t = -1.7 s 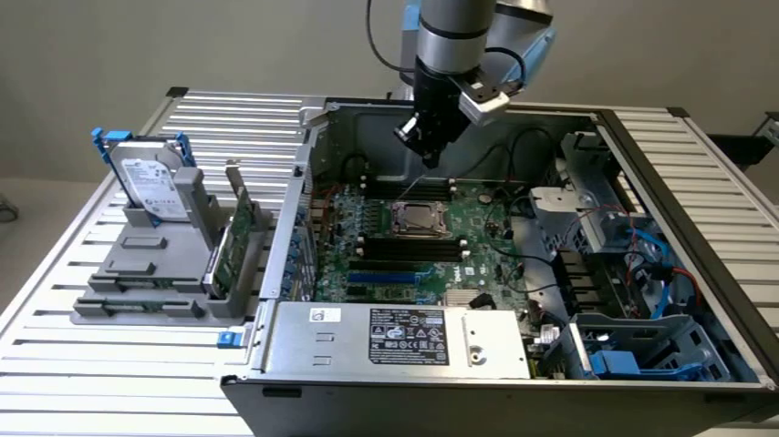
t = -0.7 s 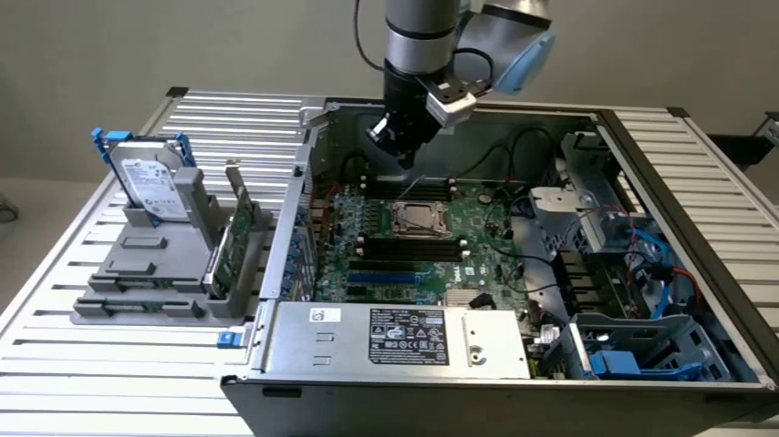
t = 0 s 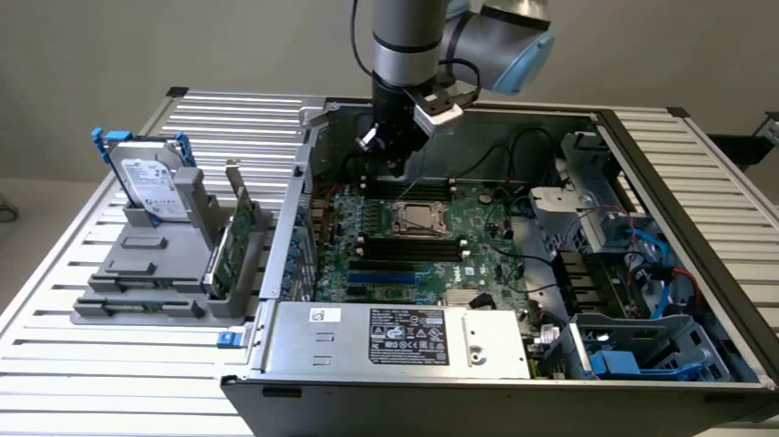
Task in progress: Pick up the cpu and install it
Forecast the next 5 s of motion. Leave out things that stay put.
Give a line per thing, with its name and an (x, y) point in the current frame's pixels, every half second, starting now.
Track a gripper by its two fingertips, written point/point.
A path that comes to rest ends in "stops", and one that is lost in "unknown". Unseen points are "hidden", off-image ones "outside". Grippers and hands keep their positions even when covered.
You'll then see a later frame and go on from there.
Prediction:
gripper: (397, 172)/(397, 172) (395, 177)/(396, 177) (395, 182)/(395, 181) (394, 186)/(395, 186) (394, 190)/(394, 190) (395, 194)/(396, 194) (397, 194)/(398, 194) (400, 194)/(400, 194) stops

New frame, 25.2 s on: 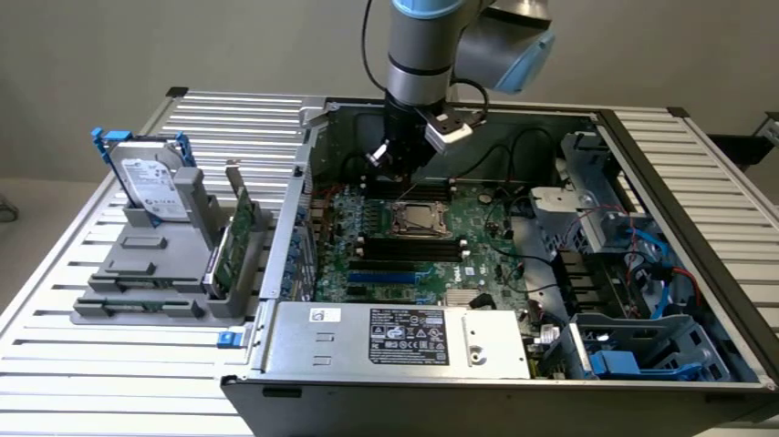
gripper: (402, 186)/(402, 186) (402, 187)/(402, 187) (402, 188)/(403, 188) (404, 189)/(405, 189) (407, 190)/(408, 190) (411, 191)/(411, 191) (414, 192)/(414, 192) (416, 193)/(416, 193) stops

